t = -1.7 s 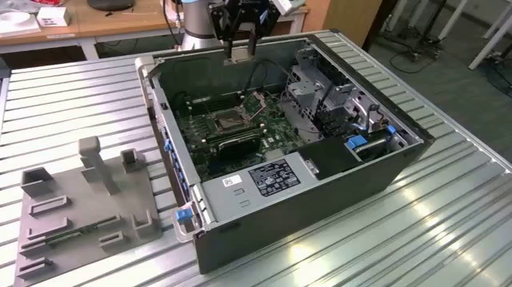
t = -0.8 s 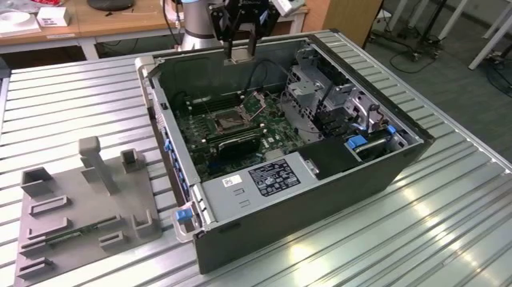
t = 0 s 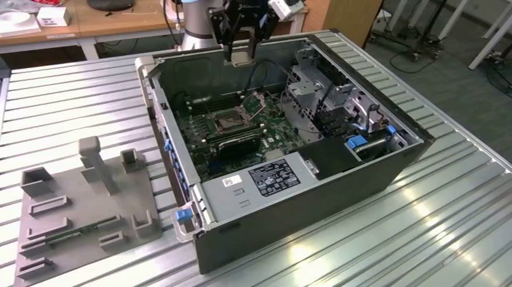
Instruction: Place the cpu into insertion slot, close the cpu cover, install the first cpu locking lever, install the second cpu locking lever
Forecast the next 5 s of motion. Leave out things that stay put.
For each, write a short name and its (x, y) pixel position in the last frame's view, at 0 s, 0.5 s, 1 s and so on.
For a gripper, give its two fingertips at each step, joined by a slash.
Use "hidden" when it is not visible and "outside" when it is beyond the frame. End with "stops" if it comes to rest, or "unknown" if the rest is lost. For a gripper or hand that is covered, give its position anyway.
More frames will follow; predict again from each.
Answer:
square silver CPU: (240, 58) (240, 61) (241, 63) (241, 65) (240, 67) (240, 69) (239, 70) (239, 72) (239, 74) (239, 76) (239, 79)
gripper: (249, 61)/(230, 64) (249, 63)/(230, 66) (249, 64)/(230, 68) (249, 66)/(229, 70) (248, 69)/(229, 72) (248, 70)/(229, 73) (248, 70)/(229, 74) (248, 73)/(229, 76) (248, 75)/(229, 79) (247, 78)/(229, 82) (247, 81)/(229, 85)

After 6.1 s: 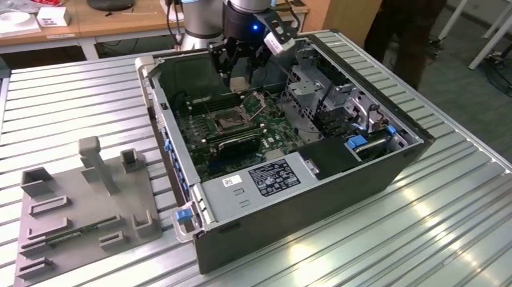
square silver CPU: (238, 84) (238, 84) (237, 85) (237, 87) (236, 89) (235, 90) stops

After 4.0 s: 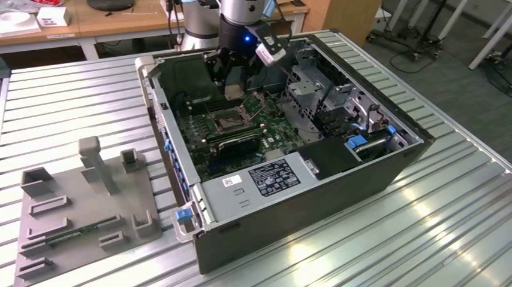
gripper: (242, 91)/(224, 95) (242, 92)/(224, 95) (243, 93)/(225, 94) (244, 94)/(225, 94) (245, 95)/(226, 94) (245, 96)/(227, 94) (246, 97)/(227, 94) stops

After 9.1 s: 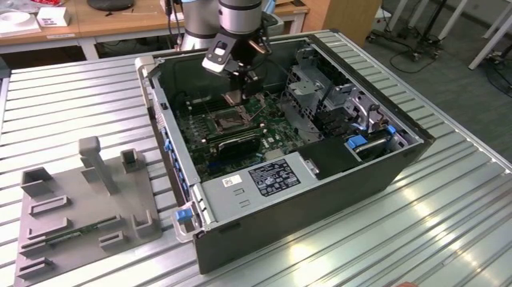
square silver CPU: (234, 97) (233, 98) (233, 99) (232, 99) (231, 100) (230, 101) (230, 102) (230, 104) (230, 105) stops
gripper: (246, 106)/(237, 95) (246, 107)/(239, 95) (245, 108)/(239, 96) (244, 109)/(237, 97) (244, 110)/(236, 98) (243, 111)/(235, 99) (242, 112)/(234, 100) (242, 113)/(234, 101) (242, 115)/(234, 103) stops

